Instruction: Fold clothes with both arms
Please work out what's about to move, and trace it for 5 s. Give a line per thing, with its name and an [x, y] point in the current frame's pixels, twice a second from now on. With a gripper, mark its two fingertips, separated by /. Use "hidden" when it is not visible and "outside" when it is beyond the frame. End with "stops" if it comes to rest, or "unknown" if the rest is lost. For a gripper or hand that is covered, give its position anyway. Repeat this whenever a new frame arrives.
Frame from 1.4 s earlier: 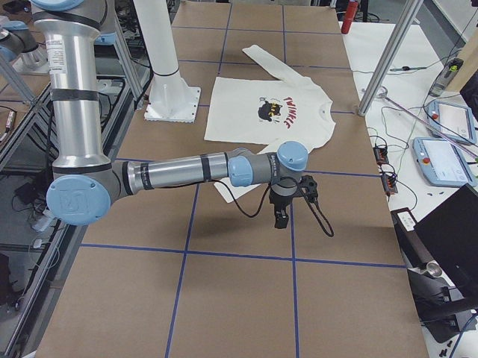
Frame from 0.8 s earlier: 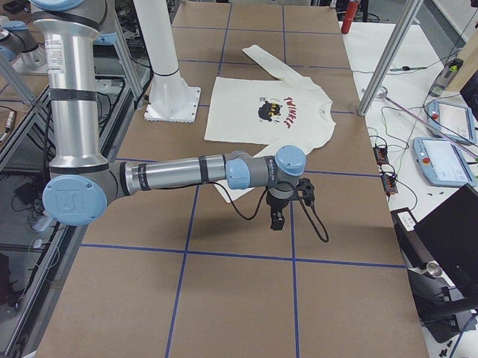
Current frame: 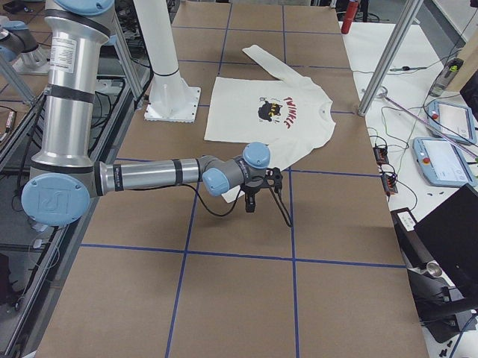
robot's left gripper: outside outside outside outside outside outside/[271, 0] outside/[271, 0] outside/[271, 0] outside outside/[271, 2] [266, 16]/[264, 20]
robot's right gripper: [247, 188]/[249, 209] [231, 184]/[229, 203] [229, 189]/[226, 204] [229, 192]/[226, 207] [230, 194]/[228, 204] [229, 194]/[229, 194] [243, 148]/[243, 148] [270, 85]/[270, 85] [279, 66]/[279, 66] [280, 60]/[276, 66] [281, 54]/[272, 68]

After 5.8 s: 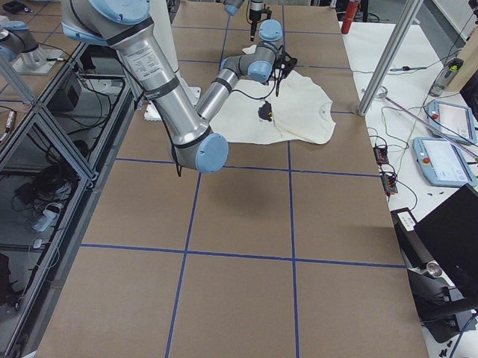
robot's left gripper: [254, 37]/[253, 42] [253, 40]/[252, 45] [256, 41]/[255, 46] [257, 43]/[256, 47] [257, 45]/[256, 47] [256, 46]/[256, 46] [253, 44]/[253, 44] [265, 64]/[265, 64] [276, 102]/[276, 102] [270, 113]/[272, 114] [263, 101]/[267, 102]
robot's right gripper: [279, 70]/[268, 84] [277, 75]/[266, 90] [276, 77]/[264, 92] [275, 78]/[263, 92] [274, 78]/[263, 92] [273, 78]/[262, 92] [273, 80]/[262, 94] [270, 89]/[259, 104] [266, 94]/[256, 111] [266, 95]/[255, 112] [257, 101]/[247, 117]

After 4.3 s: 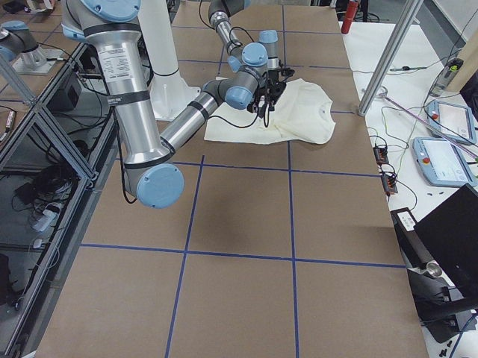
robot's left gripper: [272, 111]/[273, 111] [268, 110]/[272, 111] [258, 90]/[262, 91] [256, 85]/[259, 86] [255, 86]/[259, 87] [255, 86]/[258, 87] [255, 86]/[258, 87] [254, 86]/[258, 87] [235, 87]/[239, 90] [220, 78]/[223, 83] [217, 76]/[219, 81]
robot's right gripper: [266, 95]/[255, 111] [264, 97]/[254, 113] [242, 106]/[233, 120] [223, 121]/[214, 133] [216, 125]/[207, 136] [210, 130]/[202, 140] [208, 136]/[204, 140] [206, 138]/[206, 138] [204, 127]/[204, 127] stops

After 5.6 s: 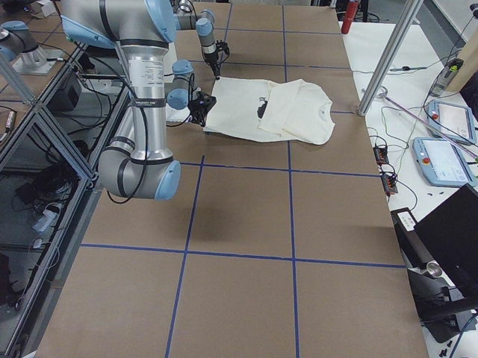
cream long-sleeve shirt: [270, 110] [270, 110] [263, 107] [268, 108] [275, 110] [282, 111] [284, 111] stops
robot's left gripper: [217, 76]/[219, 80] [218, 76]/[218, 76] [211, 69]/[211, 69] [214, 58]/[214, 58] [249, 58]/[249, 58] [282, 62]/[282, 62] [298, 70]/[298, 70] [299, 71]/[299, 71] [298, 65]/[300, 66] [295, 59]/[298, 59] [294, 59]/[298, 61]
robot's right gripper: [204, 126]/[204, 126] [204, 126]/[204, 126] [202, 122]/[202, 122] [206, 110]/[205, 110] [245, 107]/[245, 107] [284, 122]/[284, 123] [302, 138]/[302, 138] [306, 135]/[305, 136] [301, 121]/[298, 126] [271, 124]/[265, 132] [256, 135]/[249, 144]

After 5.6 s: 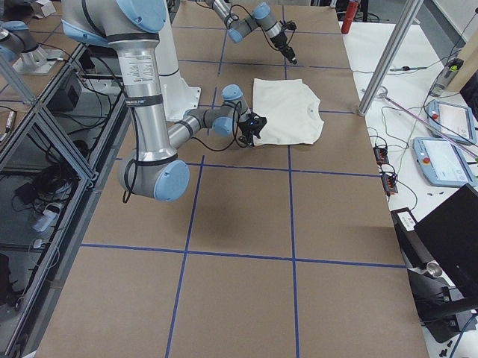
cream long-sleeve shirt: [286, 113] [286, 113] [286, 113] [274, 116] [251, 122] [229, 128] [224, 129] [224, 129] [224, 129] [225, 128] [231, 125]
robot's left gripper: [293, 62]/[296, 63] [293, 63]/[296, 64] [292, 63]/[296, 64] [292, 64]/[295, 65] [289, 66]/[292, 68] [273, 76]/[276, 77] [252, 81]/[256, 81] [230, 86]/[235, 88] [229, 89]/[233, 91] [231, 91]/[235, 94] [237, 93]/[239, 94]
robot's right gripper: [259, 138]/[253, 146] [260, 140]/[255, 146] [256, 142]/[256, 142] [253, 139]/[253, 139] [228, 131]/[228, 131] [180, 121]/[180, 121] [176, 119]/[170, 125] [210, 107]/[198, 119] [220, 109]/[208, 120] [220, 113]/[208, 124] [223, 114]/[211, 126]

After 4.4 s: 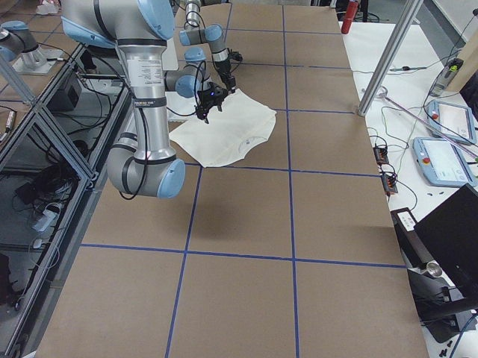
cream long-sleeve shirt: [224, 129] [230, 125] [235, 122] [253, 115] [271, 110] stops
robot's left gripper: [230, 91]/[234, 93] [234, 93]/[238, 95] [253, 87]/[253, 87] [284, 82]/[285, 82] [313, 87]/[313, 87] [309, 86]/[312, 86] [296, 79]/[299, 79] [293, 82]/[295, 82] stops
robot's right gripper: [220, 112]/[208, 123] [222, 114]/[211, 125] [223, 114]/[212, 126] [224, 114]/[212, 125] [226, 105]/[215, 117] [226, 101]/[216, 114] [232, 106]/[222, 117] [235, 110]/[226, 120] [234, 113]/[227, 121] [231, 118]/[231, 118] [232, 112]/[232, 113]

